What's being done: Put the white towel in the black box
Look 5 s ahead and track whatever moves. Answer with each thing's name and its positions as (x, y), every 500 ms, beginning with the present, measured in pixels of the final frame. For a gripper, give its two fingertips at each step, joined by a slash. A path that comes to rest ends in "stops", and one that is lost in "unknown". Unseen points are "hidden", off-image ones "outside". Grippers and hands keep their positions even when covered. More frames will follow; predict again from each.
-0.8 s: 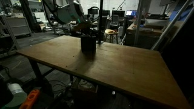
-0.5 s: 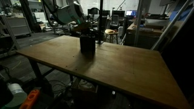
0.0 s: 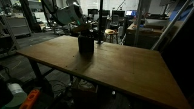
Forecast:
gripper: (91, 42)/(89, 43) (91, 42)/(88, 43) (92, 38)/(88, 39) (92, 35)/(88, 36) (90, 32)/(87, 33) (86, 33)/(86, 33) (85, 36)/(84, 36) (83, 37)/(83, 37) (83, 38)/(82, 38) (82, 41)/(82, 41) (82, 41)/(82, 41)

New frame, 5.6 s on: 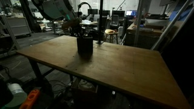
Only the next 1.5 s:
gripper: (83, 40)/(82, 40) (83, 38)/(82, 39) (84, 35)/(83, 35) (84, 32)/(83, 32)

